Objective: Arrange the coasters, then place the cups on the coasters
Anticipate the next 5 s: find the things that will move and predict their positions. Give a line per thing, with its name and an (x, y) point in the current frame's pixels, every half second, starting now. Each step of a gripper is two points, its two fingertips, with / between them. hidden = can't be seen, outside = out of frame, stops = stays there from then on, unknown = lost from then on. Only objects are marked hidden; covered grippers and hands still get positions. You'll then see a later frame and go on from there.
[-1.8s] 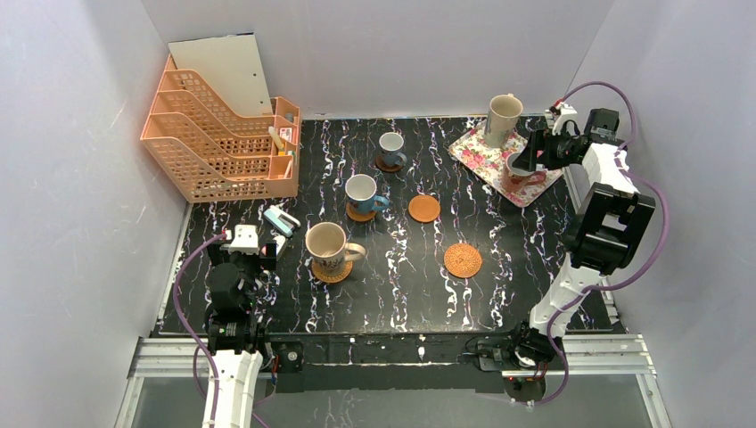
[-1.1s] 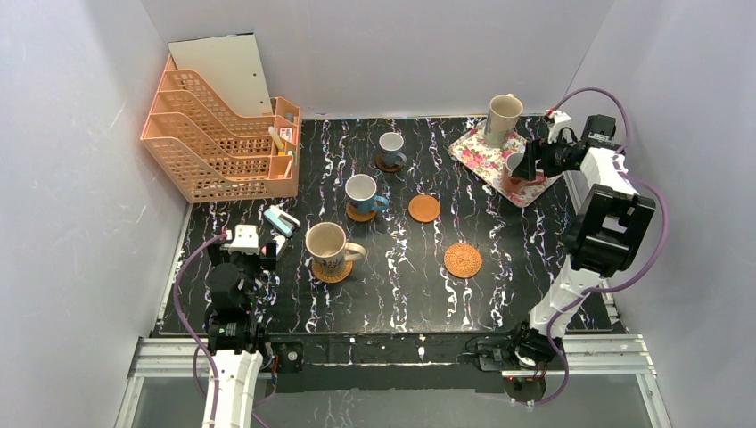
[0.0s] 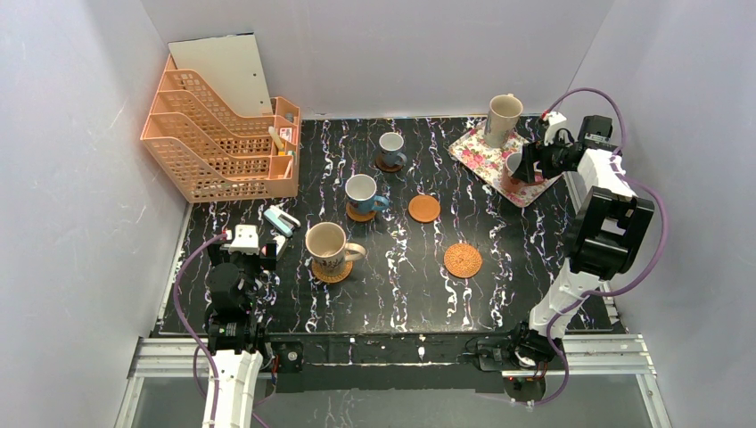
pink mug with white interior: (516, 174) (516, 174) (516, 173) (515, 168) (513, 163) (510, 158) stops
right gripper: (515, 180)/(524, 151) (515, 180)/(522, 152) (514, 179)/(521, 151) (514, 170)/(523, 142) (510, 164)/(521, 137) (506, 163)/(515, 135) (502, 167)/(510, 140) (503, 170)/(512, 143) (506, 170)/(514, 144) stops

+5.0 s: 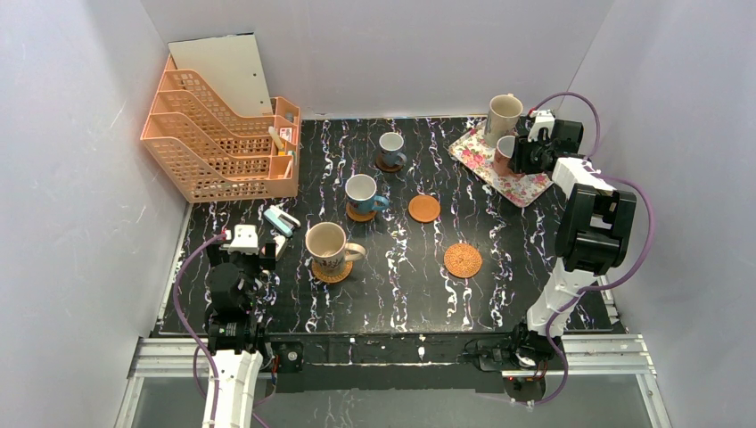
pink mug with white interior: (507, 156) (506, 155) (506, 154) (506, 153) (503, 152) (496, 149) (486, 157) (475, 165) (459, 166) (449, 180) (440, 193)
right gripper: (510, 168)/(517, 145) (512, 168)/(518, 148) (512, 168)/(519, 150) (512, 167)/(519, 151) (510, 166)/(517, 151) (503, 164)/(512, 151) (495, 171)/(504, 160) (487, 178)/(495, 168) (471, 177)/(479, 167) (462, 189)/(469, 179) (454, 200)/(459, 191)

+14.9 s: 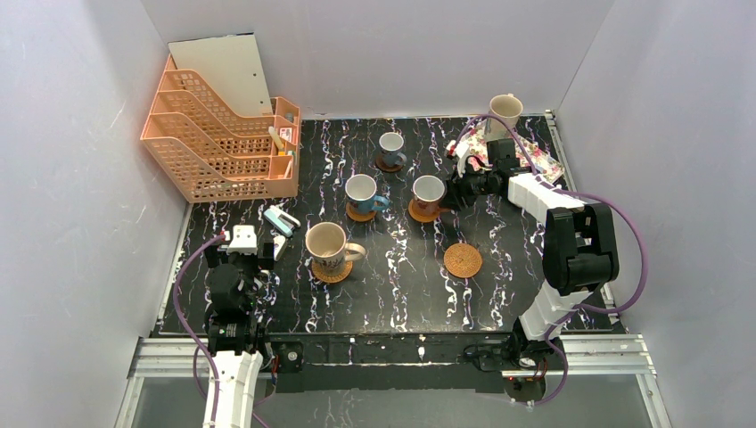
right gripper: (443, 208)/(446, 189) (446, 212)/(445, 188) (448, 207)/(445, 185) (463, 194)/(453, 182) (477, 180)/(468, 164) (491, 154)/(488, 128) (509, 128)/(510, 94) (515, 111)/(519, 77) (511, 118)/(515, 84) (508, 123)/(512, 91) (506, 127)/(510, 98)

